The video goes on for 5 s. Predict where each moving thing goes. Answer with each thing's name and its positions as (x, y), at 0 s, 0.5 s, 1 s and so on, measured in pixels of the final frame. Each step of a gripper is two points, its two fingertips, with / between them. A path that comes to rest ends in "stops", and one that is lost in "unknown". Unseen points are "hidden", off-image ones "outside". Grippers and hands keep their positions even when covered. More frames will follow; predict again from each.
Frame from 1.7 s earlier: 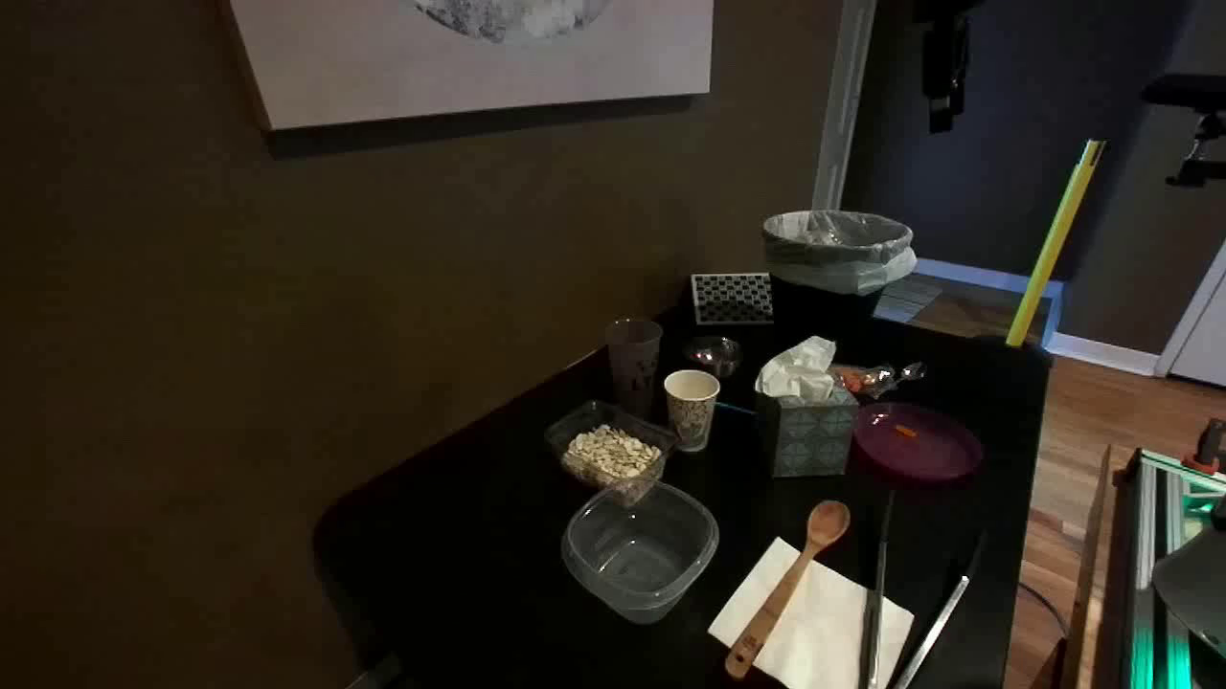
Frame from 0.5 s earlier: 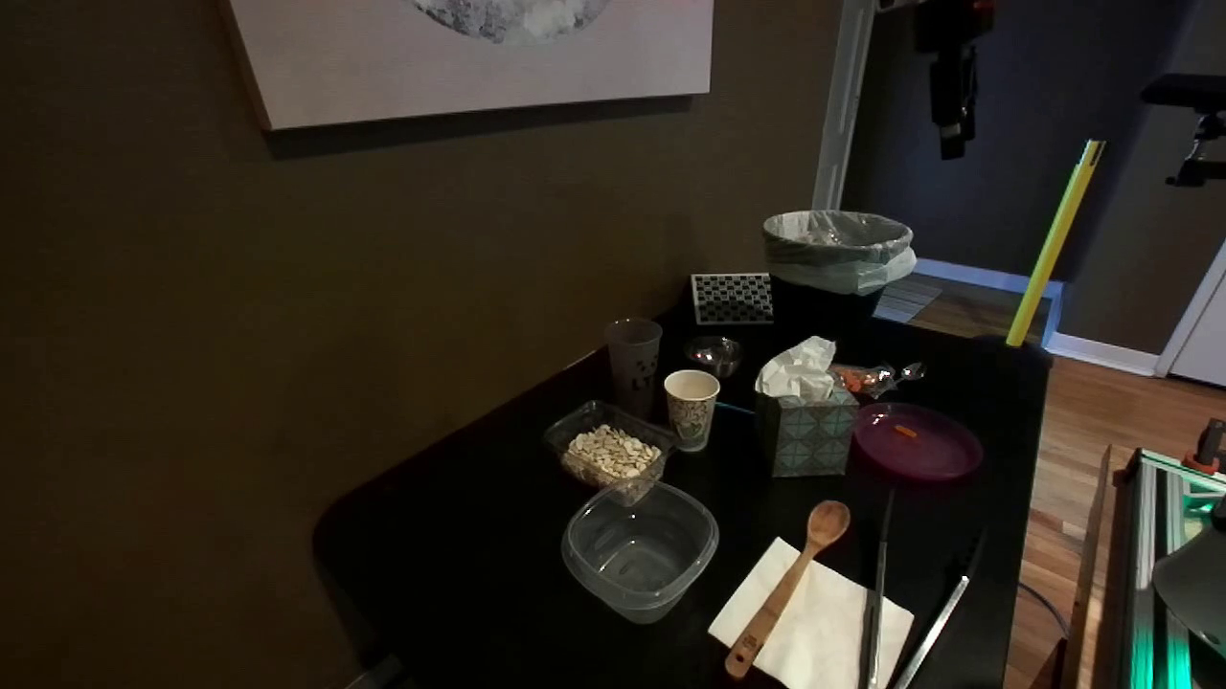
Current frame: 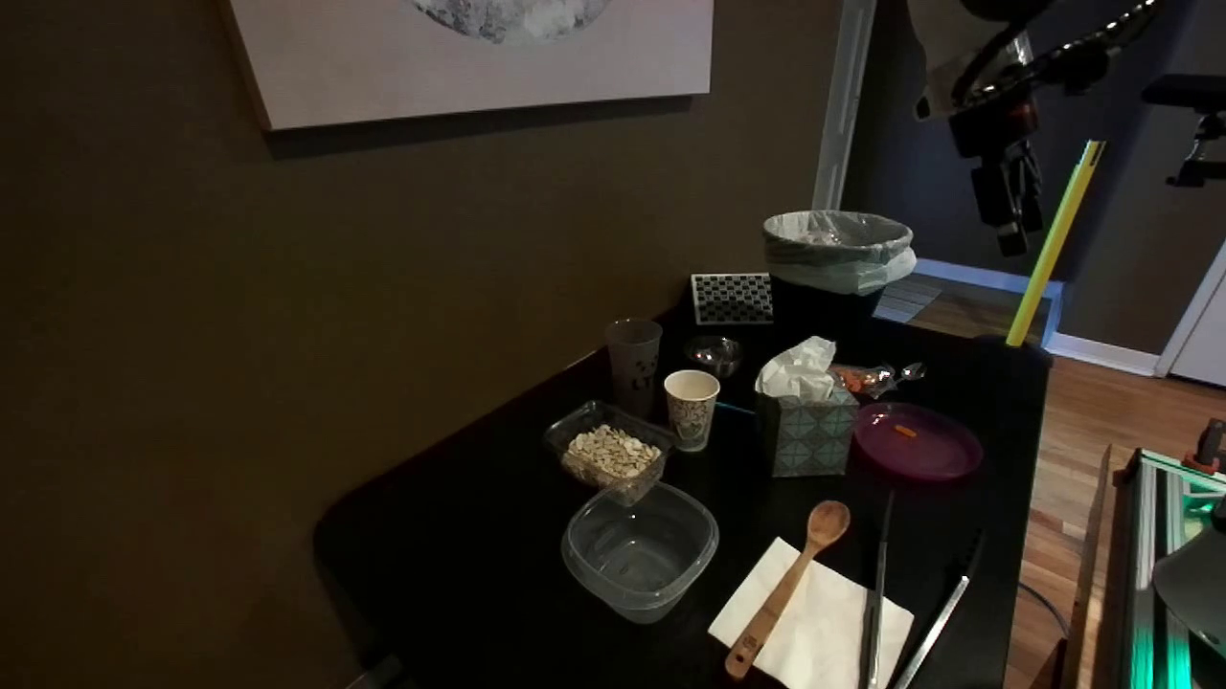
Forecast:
gripper: (1032, 229)/(1017, 251) (1035, 278)/(1016, 307) (1014, 292)/(988, 316) (1012, 291)/(986, 315) (980, 333)/(953, 353) (948, 374)/(925, 393) (942, 388)/(921, 407) (938, 393)/(919, 413) (940, 403)/(920, 427) (947, 416)/(926, 441) (938, 415)/(916, 439)

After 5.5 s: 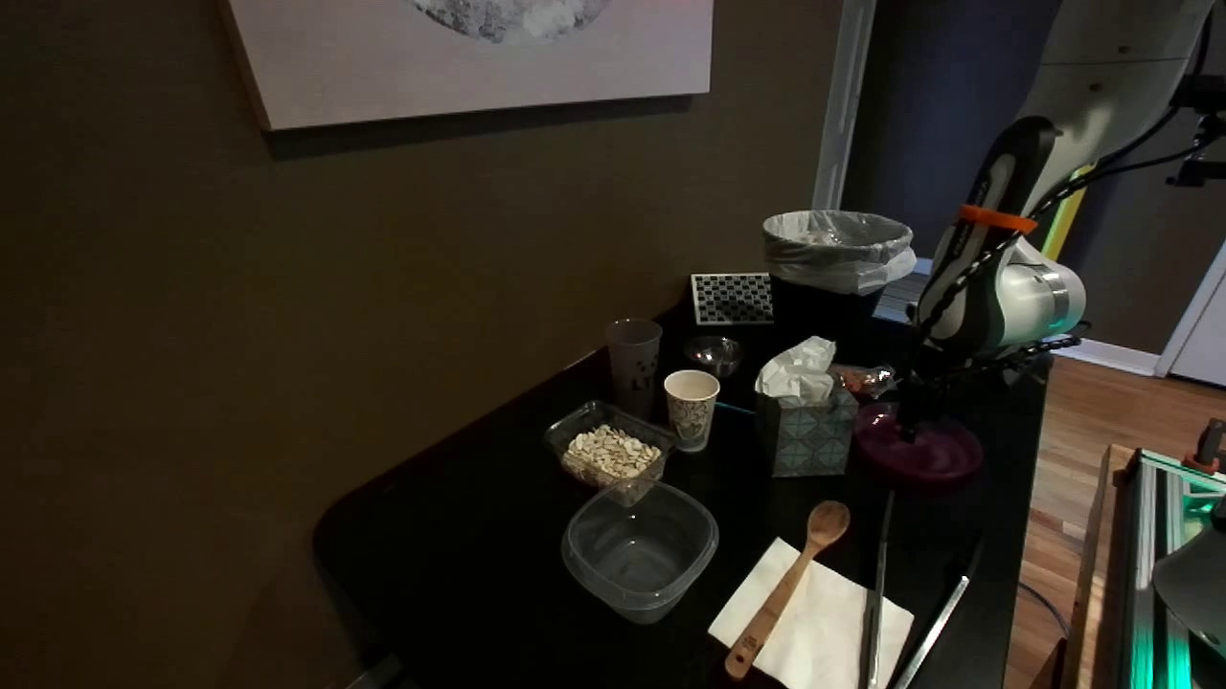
small orange carrot: (904, 433) (904, 433) (904, 433) (904, 433) (904, 433) (904, 433) (904, 431) (911, 419) (925, 399) (940, 379) (948, 373)
gripper: (928, 420)/(906, 440) (921, 423)/(903, 438) (913, 425)/(902, 434) (910, 427)/(902, 433) (909, 428)/(903, 432) (908, 428)/(904, 431) (908, 428)/(904, 431) (909, 423)/(906, 425) (911, 396)/(909, 398) (949, 366)/(936, 371) (973, 354)/(942, 366)

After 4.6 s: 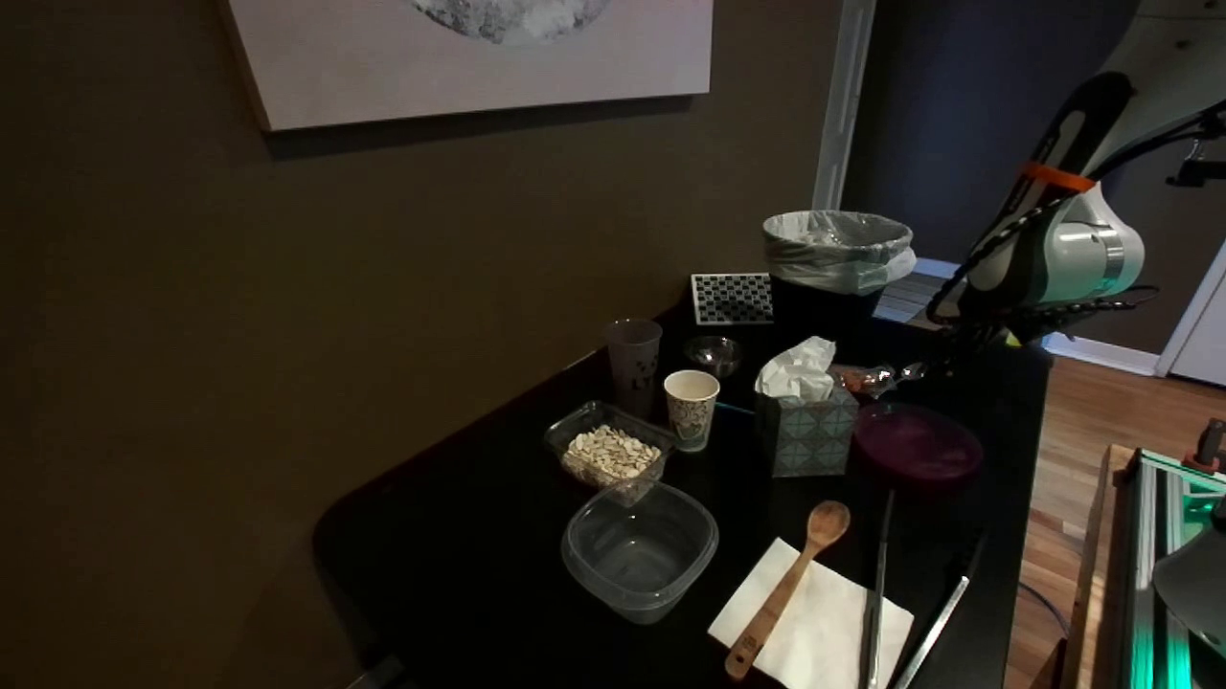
small orange carrot: (943, 375) (950, 372) (956, 369) (959, 369) (961, 369) (971, 392) (975, 402) stops
gripper: (958, 362)/(940, 369) (973, 355)/(943, 367) (977, 357)/(951, 367) (972, 362)/(963, 365) (973, 361)/(960, 366) (967, 363)/(963, 364) (948, 351)/(923, 360) (866, 330)/(834, 341) (828, 330)/(800, 339) (832, 339)/(807, 345) (833, 354)/(817, 358)

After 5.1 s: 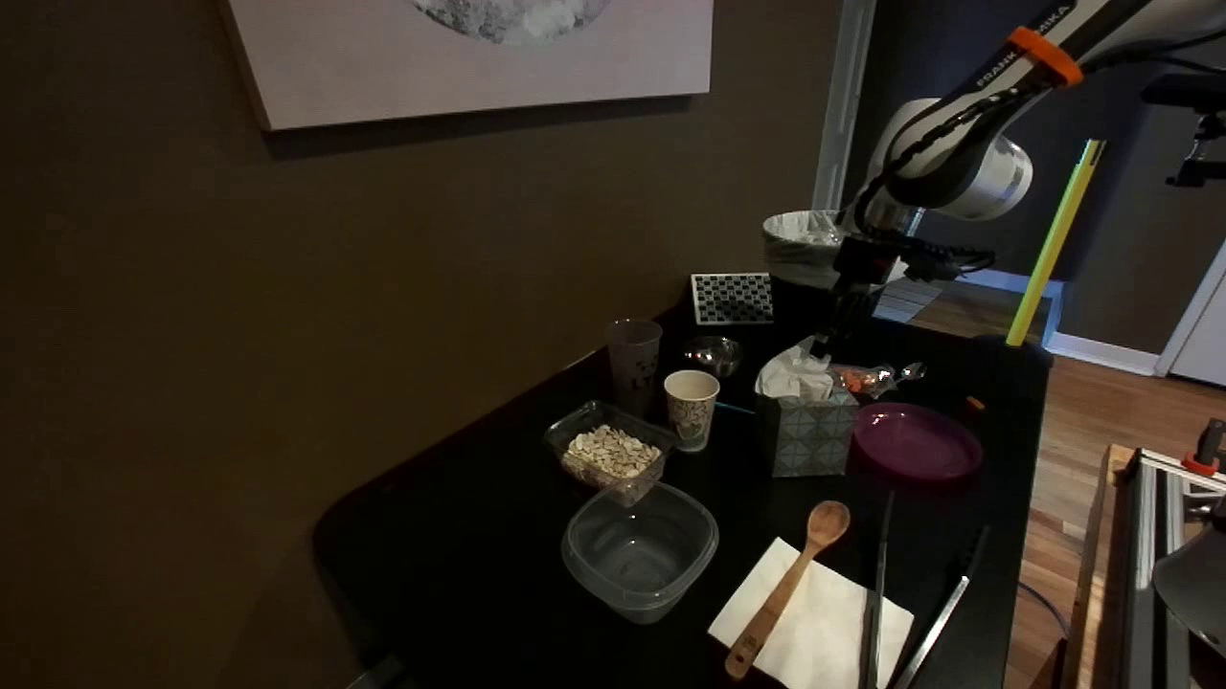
white tissue: (797, 373) (797, 373) (797, 373) (797, 373) (797, 375) (799, 377) (796, 360) (814, 325) (863, 319) (920, 360) (960, 396)
gripper: (831, 356)/(818, 359) (823, 360)/(823, 360) (820, 358)/(820, 358) (815, 350)/(806, 353) (812, 358)/(799, 362) (809, 366)/(809, 366) (803, 336)/(803, 336) (816, 288)/(815, 288) (859, 279)/(859, 279) (905, 323)/(905, 323) (946, 363)/(946, 363)

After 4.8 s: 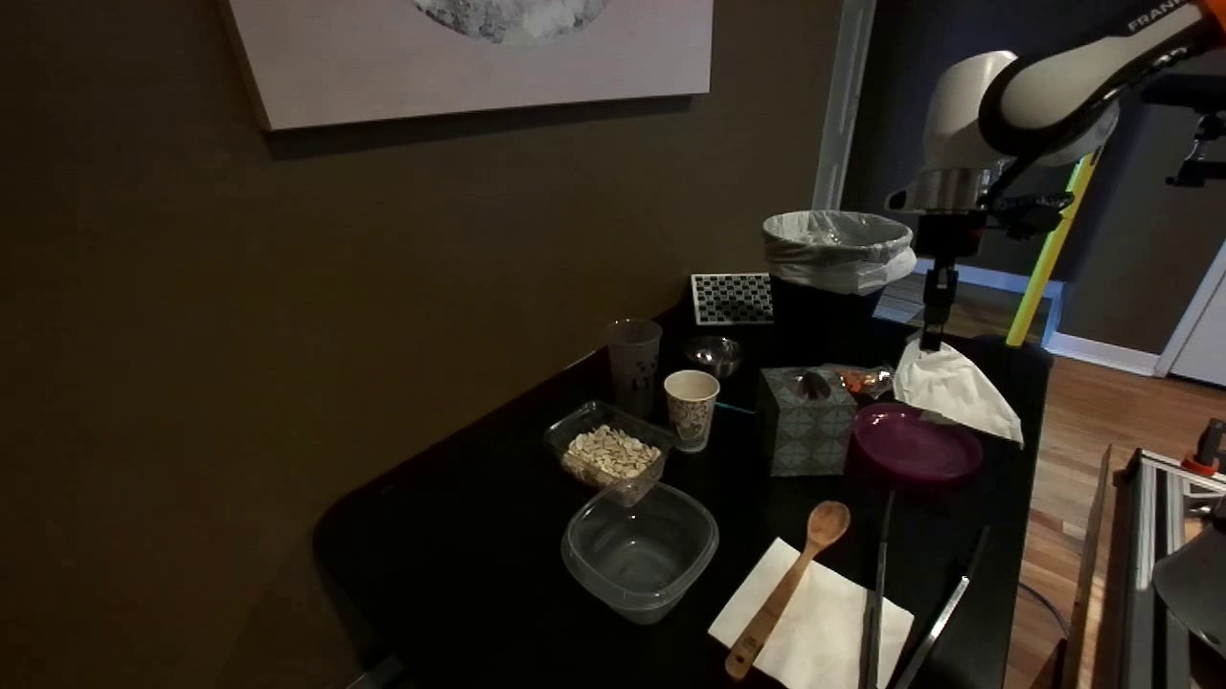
white tissue: (952, 390) (972, 405) (962, 415) (949, 426) (939, 434) stops
gripper: (932, 352)/(932, 353) (952, 369)/(952, 369) (946, 375)/(946, 376) (933, 384)/(932, 384) (927, 387)/(918, 396) (933, 376)/(911, 396) (957, 362)/(931, 384) (979, 406)/(950, 423) (968, 402)/(939, 418) (943, 407)/(926, 419) (925, 413)/(911, 424)

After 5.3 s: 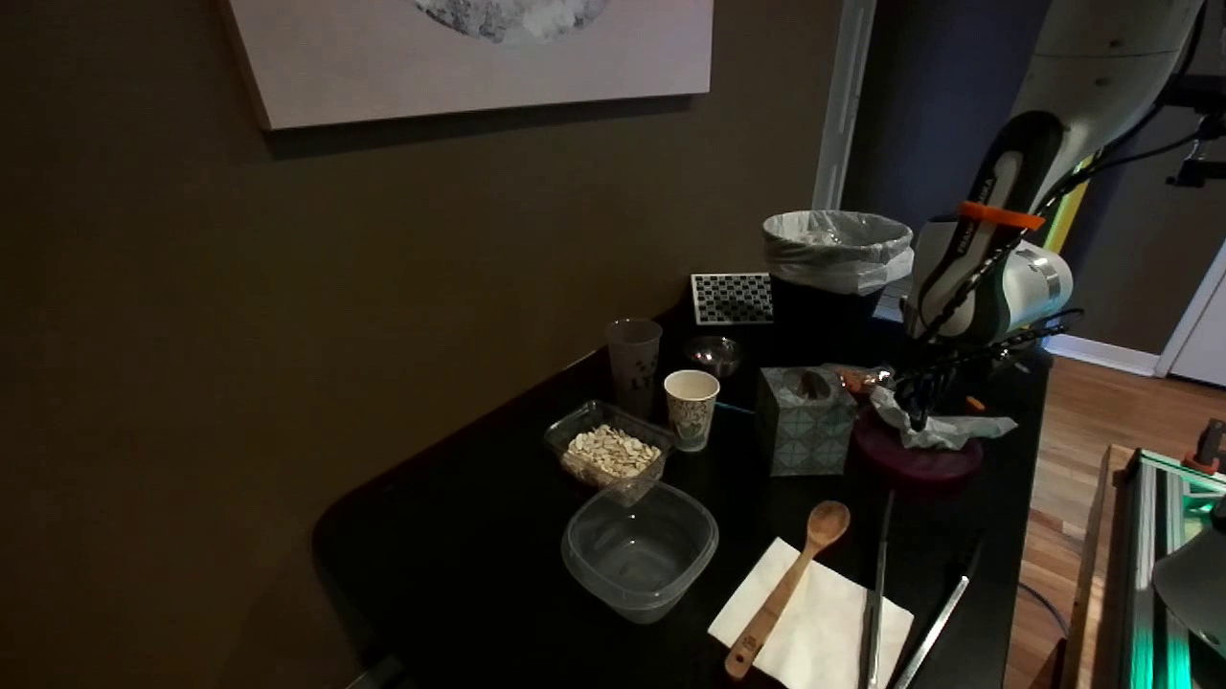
white tissue: (933, 425) (929, 434) (941, 446) (946, 432) (929, 432) (910, 434) (911, 438) (922, 442) (927, 429) (924, 427) (916, 427)
gripper: (917, 426)/(914, 428) (910, 437)/(910, 438) (923, 449)/(922, 449) (938, 426)/(938, 426) (912, 420)/(912, 420) (880, 427)/(880, 427) (884, 441)/(884, 441) (926, 434)/(926, 434) (943, 417)/(943, 417) (924, 420)/(924, 420) (897, 431)/(897, 431)

